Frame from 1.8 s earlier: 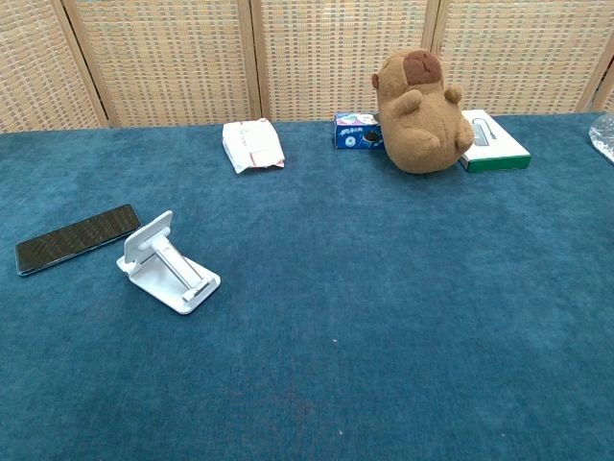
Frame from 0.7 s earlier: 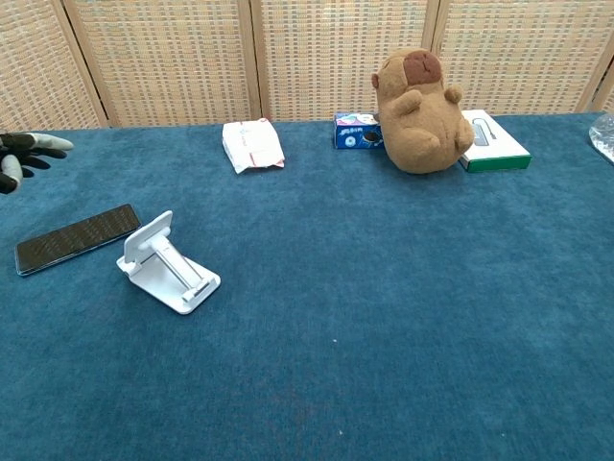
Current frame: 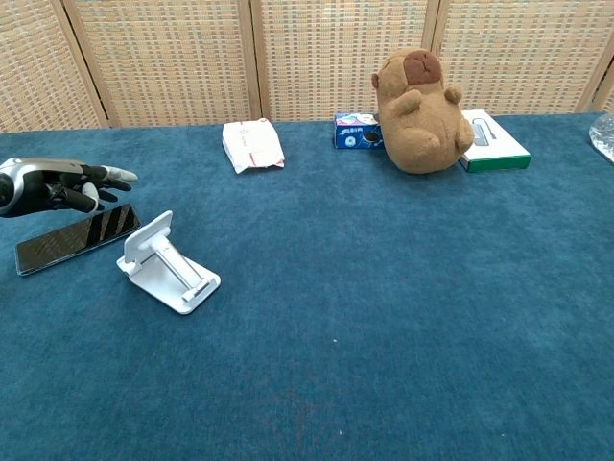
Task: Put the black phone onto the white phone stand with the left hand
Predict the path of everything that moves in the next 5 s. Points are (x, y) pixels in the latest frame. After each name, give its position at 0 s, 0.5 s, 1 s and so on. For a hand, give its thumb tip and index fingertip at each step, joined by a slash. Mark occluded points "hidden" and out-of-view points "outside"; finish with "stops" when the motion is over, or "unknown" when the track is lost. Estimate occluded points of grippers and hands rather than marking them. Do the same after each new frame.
black phone with teal back: (79, 239) (77, 249) (71, 259) (71, 259) (71, 259) (71, 259) (71, 259) (71, 260) (69, 261) (63, 256) (66, 211)
left robot hand: (91, 187)/(137, 178) (105, 201)/(158, 193) (118, 221)/(175, 206) (84, 243)/(136, 164) (22, 275)/(76, 196) (45, 287)/(97, 213) (66, 292)/(113, 227) (80, 288)/(119, 235) (83, 288)/(118, 240) (83, 279)/(108, 234) (79, 230)/(104, 183)

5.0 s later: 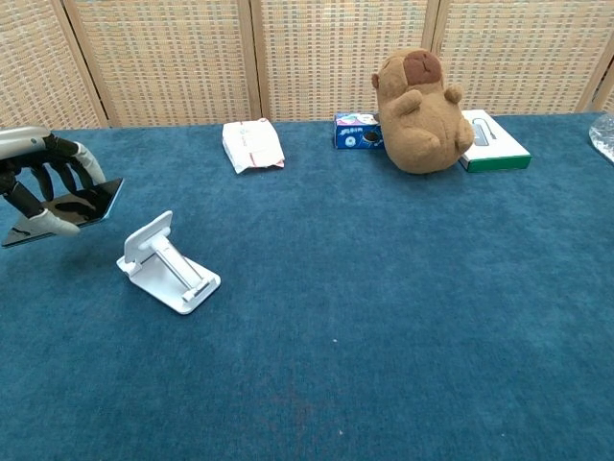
black phone with teal back: (66, 211) (106, 203) (125, 196) (141, 194) (145, 207) (154, 211) (157, 206) (161, 211) (164, 217) stops
left robot hand: (79, 230)/(104, 183) (97, 223)/(137, 165) (111, 215)/(154, 157) (123, 211)/(167, 153) (131, 221)/(170, 168) (143, 224)/(179, 172) (143, 219)/(184, 167) (150, 223)/(190, 173) (154, 230)/(194, 181) (147, 222)/(187, 167) (129, 199)/(172, 120)

